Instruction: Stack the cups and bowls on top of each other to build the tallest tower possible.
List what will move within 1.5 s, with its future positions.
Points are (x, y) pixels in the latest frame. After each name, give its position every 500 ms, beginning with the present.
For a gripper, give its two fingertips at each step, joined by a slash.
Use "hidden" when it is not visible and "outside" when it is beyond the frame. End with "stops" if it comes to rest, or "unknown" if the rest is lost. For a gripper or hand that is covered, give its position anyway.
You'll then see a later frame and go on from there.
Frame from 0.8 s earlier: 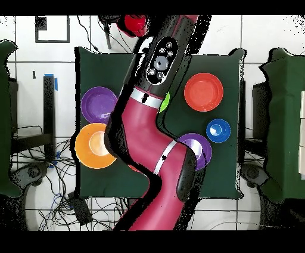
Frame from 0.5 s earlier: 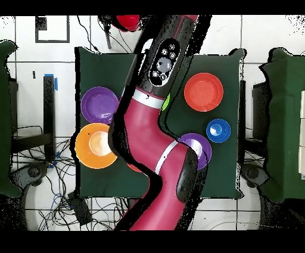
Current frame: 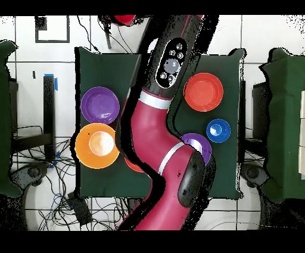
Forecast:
red cup: (124, 15) (135, 14) (142, 16) (147, 17)
gripper: (127, 2)/(127, 2) outside (147, 4)/(147, 4) (150, 6)/(150, 6)

